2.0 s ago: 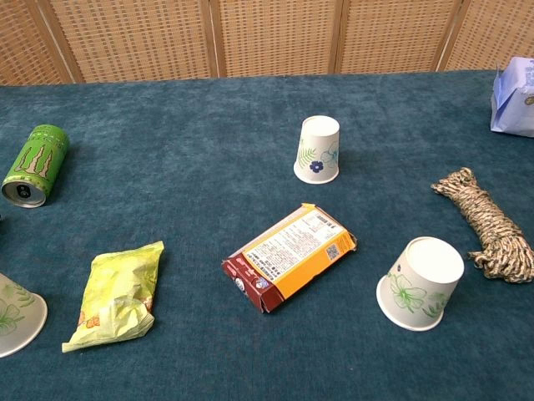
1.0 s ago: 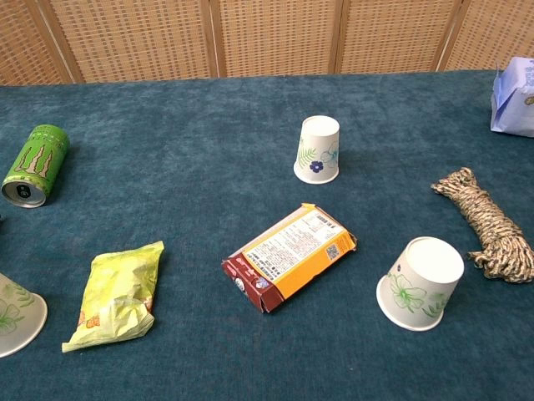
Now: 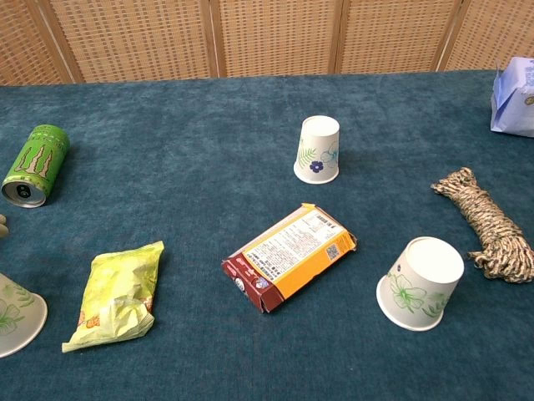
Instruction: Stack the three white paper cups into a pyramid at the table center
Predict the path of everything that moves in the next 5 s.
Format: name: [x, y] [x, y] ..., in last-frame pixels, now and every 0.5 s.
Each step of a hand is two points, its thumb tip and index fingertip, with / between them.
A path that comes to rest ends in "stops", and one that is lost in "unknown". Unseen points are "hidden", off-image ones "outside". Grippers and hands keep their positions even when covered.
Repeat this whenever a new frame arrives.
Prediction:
white paper cup with green flower: [5, 312] [5, 308] [10, 274] [53, 183] [166, 175] [219, 181] [228, 186] stops
left robot hand: [0, 292]/[6, 220] [0, 310]/[31, 256] [2, 285]/[26, 248] [37, 192]/[75, 154] [158, 181]/[189, 148] [211, 183]/[237, 145] [199, 170]/[233, 117] [171, 144]/[209, 84] [96, 142]/[143, 76] [18, 152]/[73, 82] outside

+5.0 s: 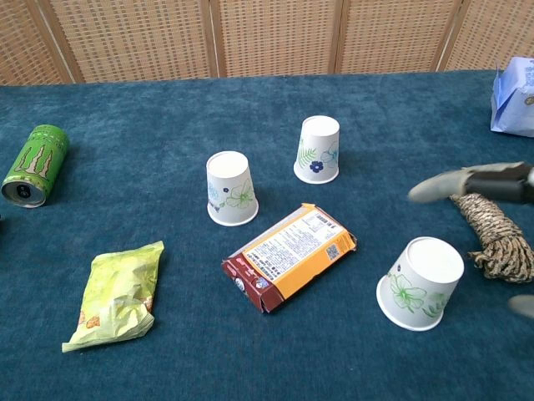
white paper cup with green flower: [231, 189] [231, 189] [231, 189] [231, 189] [231, 189] [231, 189] [231, 189] [231, 189] [231, 189] [229, 188] [218, 187]
white paper cup with green flower and fern: [421, 283] [421, 283] [421, 283] [421, 283] [421, 274] [396, 239] [359, 211] [321, 191] [294, 178] [275, 177] [262, 178]
right robot hand: [510, 303]/[410, 196] [451, 317]/[360, 227] [443, 312]/[360, 233] [439, 303]/[387, 271] [436, 291]/[389, 263] [410, 252]/[364, 226] [370, 219]/[328, 199] [327, 196]/[292, 182] [294, 182]/[265, 171] [273, 180]/[246, 170] [259, 180]/[233, 171]

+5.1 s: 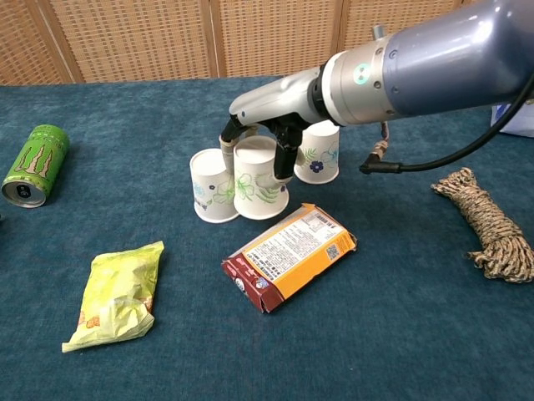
white paper cup with green flower: [215, 186] [198, 187] [194, 187] [193, 187] [191, 186] [190, 184] stops
white paper cup with green flower and fern: [259, 178] [245, 180] [245, 182] [244, 183] [240, 187] [240, 196] stops
right robot hand: [256, 180]/[230, 171] [240, 183]/[215, 174] [240, 184]/[215, 175] [239, 186]/[214, 176] [237, 188]/[209, 175] [245, 191]/[209, 169] [261, 185]/[215, 152] [289, 159]/[241, 117] [345, 111]/[295, 51] [403, 72]/[359, 9] [466, 68]/[426, 0]

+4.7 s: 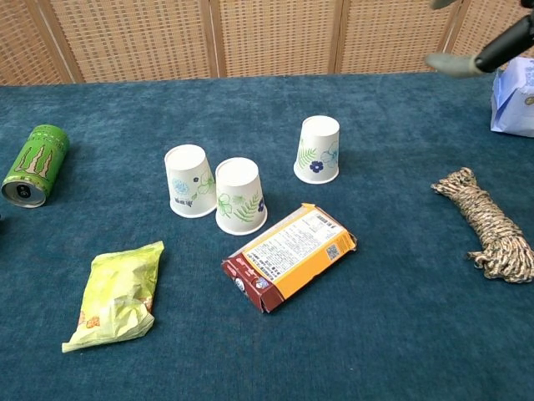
white paper cup with green flower: [190, 181] [190, 181] [190, 181] [190, 181] [190, 181] [187, 183] [182, 190] [188, 197] [192, 201] [186, 202] [184, 204]
left robot hand: outside [0, 155]/[21, 81] [40, 160]/[97, 94] [121, 172]/[172, 116] [178, 183]/[223, 134] [191, 186]/[228, 139] [191, 190]/[224, 142] [198, 198]/[231, 145] [196, 201]/[234, 151] [177, 192]/[218, 136] [80, 126]/[132, 56]
right robot hand: [426, 60]/[384, 0] [492, 73]/[454, 0] outside outside outside outside outside outside outside outside [532, 79]/[496, 4]

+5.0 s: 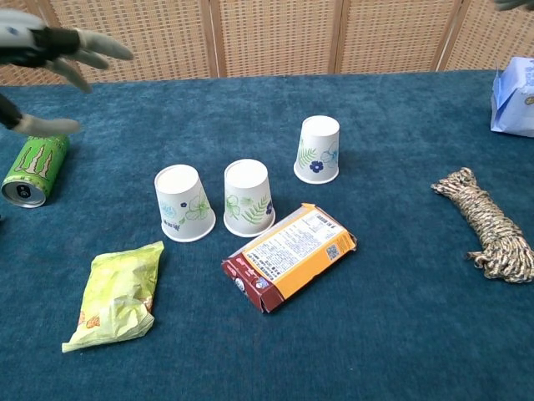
white paper cup with blue flowers: [318, 150] [318, 150] [318, 150] [318, 150] [320, 154] [323, 159] [313, 147] [279, 124] [239, 125] [214, 135] [204, 141]
right robot hand: [532, 79]/[496, 4] [401, 113]/[350, 47] [321, 127]/[280, 74] [316, 142]/[279, 97] [311, 155]/[280, 120] [306, 158]/[283, 138] [289, 141]/[270, 130] [252, 110]/[231, 101] [207, 109]/[186, 99] [178, 121]/[159, 109] [167, 129]/[150, 118]

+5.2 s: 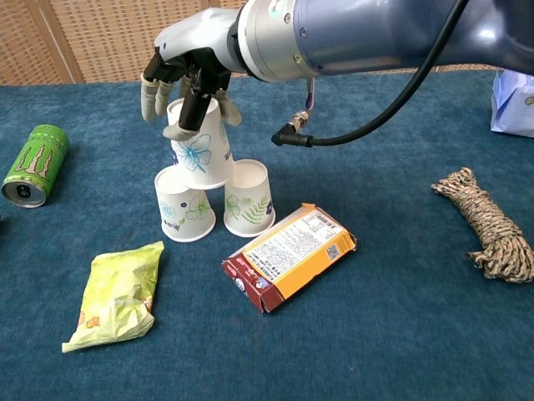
right robot hand: [164, 132]/[148, 121] [162, 139]/[146, 124] [174, 144]/[150, 117] [182, 147]/[154, 114] [195, 155]/[160, 116] [206, 154]/[171, 114] [235, 148]/[198, 110] [285, 135]/[246, 100] [350, 112]/[309, 75] [435, 92]/[393, 46] [494, 83]/[455, 28]

